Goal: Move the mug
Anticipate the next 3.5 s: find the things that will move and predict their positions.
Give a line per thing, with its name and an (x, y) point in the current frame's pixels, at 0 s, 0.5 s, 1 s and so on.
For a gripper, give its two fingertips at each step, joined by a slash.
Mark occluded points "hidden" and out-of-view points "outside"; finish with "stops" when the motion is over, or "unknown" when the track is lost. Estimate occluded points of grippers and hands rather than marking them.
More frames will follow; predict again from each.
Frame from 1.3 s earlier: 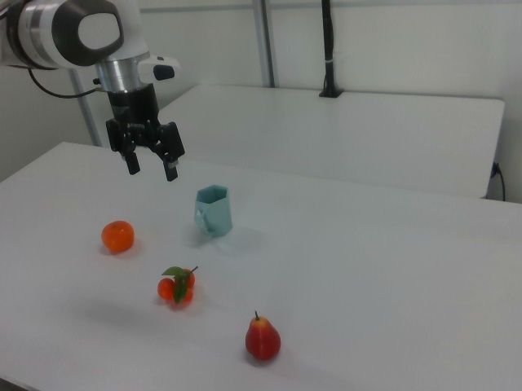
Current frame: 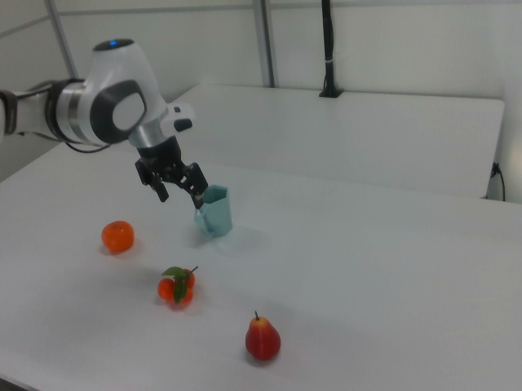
light blue mug: (213, 211) (213, 211) (213, 211) (204, 215) (185, 224) (166, 234) stops
gripper: (199, 206)/(167, 200) (208, 221)/(180, 214) (210, 228)/(192, 223) (207, 224)/(199, 222) (186, 226)/(178, 224) (155, 248)/(147, 246) (158, 255)/(134, 250) (168, 193)/(138, 191)

